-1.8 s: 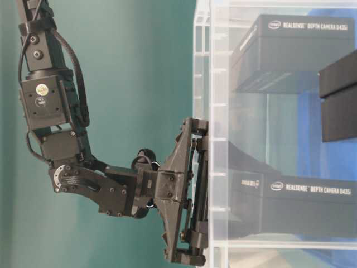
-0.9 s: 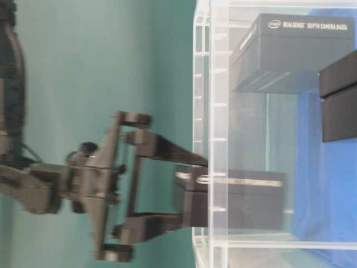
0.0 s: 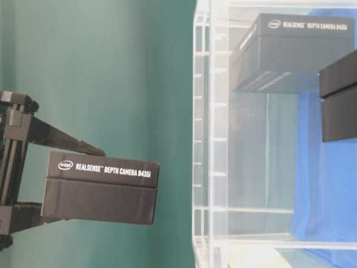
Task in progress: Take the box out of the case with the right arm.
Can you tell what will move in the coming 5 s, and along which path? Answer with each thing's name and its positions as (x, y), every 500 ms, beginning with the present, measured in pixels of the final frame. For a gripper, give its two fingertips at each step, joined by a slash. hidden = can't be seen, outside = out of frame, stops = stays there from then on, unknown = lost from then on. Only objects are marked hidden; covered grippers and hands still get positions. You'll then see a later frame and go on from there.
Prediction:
black RealSense camera box: (101, 188) (99, 187) (100, 186) (98, 187) (97, 187) (96, 186) (87, 198) (71, 218) (56, 237) (49, 254) (204, 262)
robot's right gripper: (87, 207)/(96, 154) (87, 207)/(96, 154) (87, 206)/(96, 154) (86, 207)/(95, 154) (86, 207)/(95, 155) (86, 207)/(94, 155) (83, 211)/(93, 157) (64, 230)/(78, 165) (17, 267)/(44, 173) outside/(59, 179) outside/(134, 195)

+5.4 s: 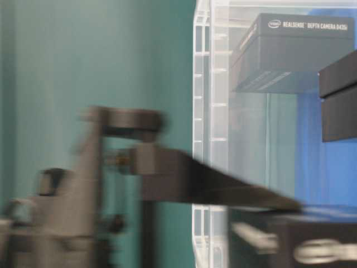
robot's right gripper: outside/(271, 205) outside outside outside outside/(214, 165) (169, 243)/(180, 128) (127, 78)/outside outside outside outside outside

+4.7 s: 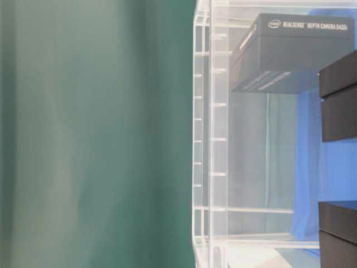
robot's right gripper: outside outside outside (149, 81)/(158, 19) (152, 96)/(159, 34) (152, 96)/(159, 33) (153, 95)/(160, 32) (153, 95)/(160, 32) (157, 92)/(163, 29) (188, 91)/(193, 28) (241, 92)/(243, 30)

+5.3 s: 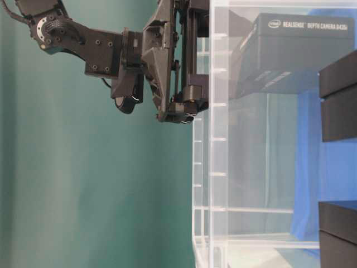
black RealSense camera box: (290, 55) (290, 54) (286, 53) (279, 53) (217, 48) (154, 43) (135, 40) (117, 38) (117, 37) (115, 35) (102, 22)
robot's right gripper: (256, 96)/(258, 34) (256, 95)/(260, 37) (256, 91)/(260, 45) (246, 85)/(247, 38) (180, 81)/(181, 33) (116, 76)/(117, 28) (91, 70)/(92, 22) (91, 70)/(91, 22) (91, 69)/(91, 21) (89, 69)/(89, 20) (77, 56)/outside

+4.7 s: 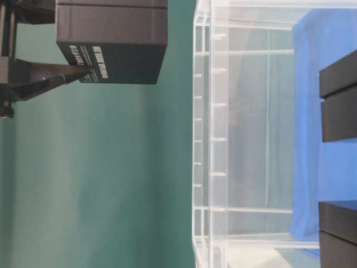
black RealSense camera box: (113, 33) (94, 15) (99, 0) (199, 0) (299, 0) (356, 0) stops
robot's right gripper: (86, 68)/(87, 17) (65, 39)/outside outside outside outside outside outside outside outside outside outside

